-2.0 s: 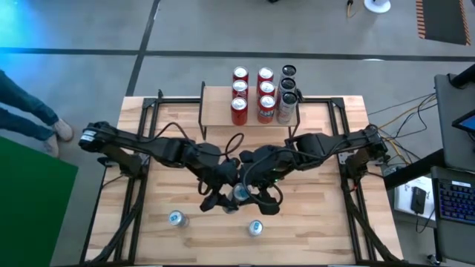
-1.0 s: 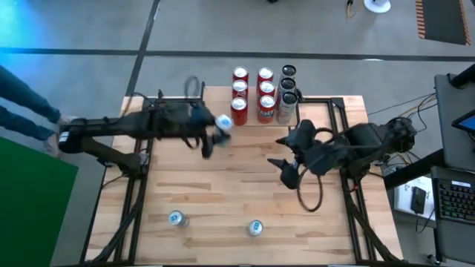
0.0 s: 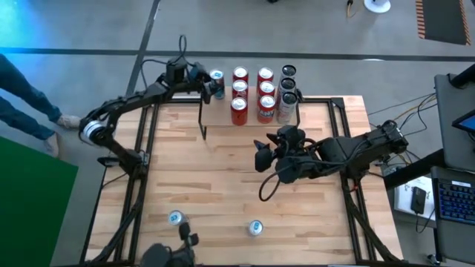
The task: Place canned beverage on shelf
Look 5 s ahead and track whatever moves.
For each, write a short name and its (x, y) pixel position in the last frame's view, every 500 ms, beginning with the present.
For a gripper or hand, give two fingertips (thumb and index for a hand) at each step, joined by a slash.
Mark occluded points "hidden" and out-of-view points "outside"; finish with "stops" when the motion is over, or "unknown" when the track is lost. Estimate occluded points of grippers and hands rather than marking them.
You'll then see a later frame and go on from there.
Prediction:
robot's left gripper: (219, 78)/(223, 86) (222, 77)/(226, 85) (218, 73)/(224, 84) (200, 82)/(207, 93) (194, 113)/(202, 124) (198, 143)/(205, 157) (197, 165)/(199, 182) (198, 171)/(199, 188) stops
robot's right gripper: (255, 141)/(266, 135) (255, 144)/(266, 138) (254, 141)/(269, 134) (263, 161)/(276, 151) (264, 184)/(273, 169) (250, 207)/(258, 194) (246, 220)/(258, 210) (245, 234)/(258, 222) (247, 233)/(261, 222) stops

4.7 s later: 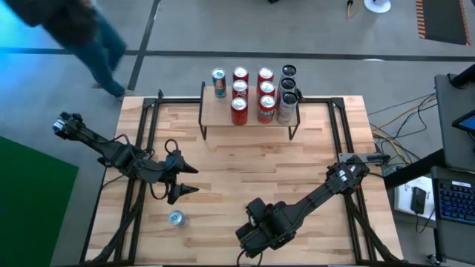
slim blue and silver can: hidden hidden hidden hidden (233, 211) (230, 202) (225, 172) (221, 142) (217, 117) (215, 99) (218, 99)
robot's left gripper: (198, 173)/(199, 189) (199, 172)/(200, 188) (201, 175)/(203, 192) (213, 198)/(206, 216) (231, 205)/(223, 221) (240, 203)/(233, 220) (240, 203)/(235, 214) (240, 159)/(240, 170) (219, 104)/(223, 115) (219, 92)/(223, 101) (222, 94)/(224, 103)
robot's right gripper: (250, 227)/(264, 218) (246, 227)/(259, 218) (246, 223)/(256, 216) (243, 224)/(251, 213) (233, 213)/(240, 200) (230, 211)/(235, 198) (230, 207)/(237, 193) (256, 176)/(268, 163) (263, 179)/(274, 164) (266, 147)/(279, 136) (271, 130)/(285, 122)

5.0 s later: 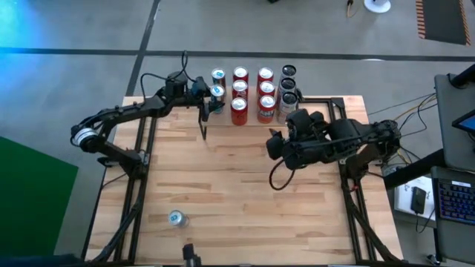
robot's left gripper: (222, 94)/(224, 103) (222, 92)/(225, 103) (215, 86)/(221, 99) (201, 87)/(209, 100) (201, 91)/(210, 101) (199, 90)/(208, 100) (196, 106)/(203, 118) (195, 146)/(201, 162) (174, 181)/(175, 200) (157, 203)/(156, 220) (159, 204)/(163, 220)
robot's right gripper: (271, 130)/(285, 122) (275, 125)/(289, 117) (275, 126)/(289, 118) (274, 130)/(288, 120) (274, 135)/(287, 126) (273, 138)/(286, 128) (258, 159)/(267, 146) (238, 183)/(243, 169) (214, 195)/(221, 184) (186, 220)/(193, 206) (188, 211)/(196, 201)

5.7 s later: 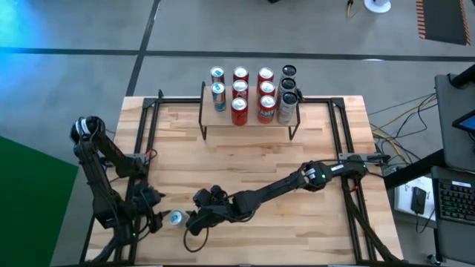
slim blue and silver can: (178, 219) (178, 219) (178, 219) (180, 217) (179, 214) (183, 214) (190, 218) (198, 222) (205, 220) (214, 217) (221, 214)
robot's left gripper: (165, 196)/(171, 211) (163, 190)/(168, 205) (165, 208)/(166, 227) (173, 209)/(177, 227) (181, 205)/(188, 219) (186, 207)/(188, 219) (200, 213)/(195, 226) (208, 220)/(200, 232) (218, 209)/(214, 221) (228, 210)/(224, 224) (223, 199)/(218, 220)
robot's right gripper: (187, 211)/(194, 201) (184, 210)/(191, 201) (188, 206)/(195, 197) (193, 199)/(202, 191) (194, 198)/(203, 190) (198, 211)/(203, 198) (208, 225)/(206, 202) (209, 223)/(204, 202) (223, 214)/(224, 194) (235, 222)/(238, 202) (236, 220)/(239, 200)

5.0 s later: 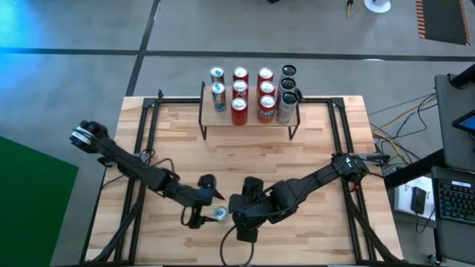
slim blue and silver can: (221, 214) (221, 214) (221, 214) (221, 214) (221, 214) (221, 215) (221, 215) (217, 188) (213, 158) (213, 147) (214, 150)
robot's left gripper: (224, 201)/(219, 221) (199, 185)/(199, 207) (197, 195)/(200, 215) (187, 194)/(191, 213) (186, 194)/(192, 212) (186, 194)/(192, 212) (186, 194)/(192, 212) (186, 194)/(192, 211) (186, 193)/(192, 211) (189, 183)/(197, 200) (197, 166)/(207, 184)
robot's right gripper: (236, 220)/(239, 200) (227, 218)/(228, 198) (217, 216)/(214, 198) (220, 218)/(214, 201) (223, 220)/(215, 204) (222, 221)/(214, 206) (222, 222)/(215, 208) (216, 215)/(213, 203) (208, 165)/(210, 154) (208, 151)/(214, 141) (209, 148)/(215, 139)

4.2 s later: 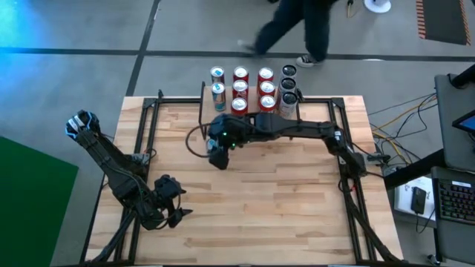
slim blue and silver can: (213, 148) (214, 147) (214, 154) (212, 162) (211, 165) (210, 157) (212, 135) (215, 108) (217, 109) stops
passer-by's hand: outside outside outside (55, 97)/(64, 102) (60, 140)/(69, 143) (44, 200)/(53, 194) outside outside outside outside outside
robot's left gripper: (186, 193)/(192, 210) (193, 174)/(202, 192) (198, 159)/(209, 176) (207, 160)/(216, 179) (209, 159)/(216, 172) (209, 154)/(216, 164) (214, 129)/(222, 138) (214, 104)/(220, 112) (221, 107)/(225, 116) stops
robot's right gripper: (209, 151)/(213, 141) (209, 146)/(215, 137) (208, 152)/(215, 143) (208, 164)/(213, 153) (208, 169)/(212, 158) (213, 160)/(220, 144) (241, 143)/(250, 126) (257, 131)/(270, 116) (265, 116)/(279, 103) (270, 112)/(285, 99) (270, 112)/(284, 99)

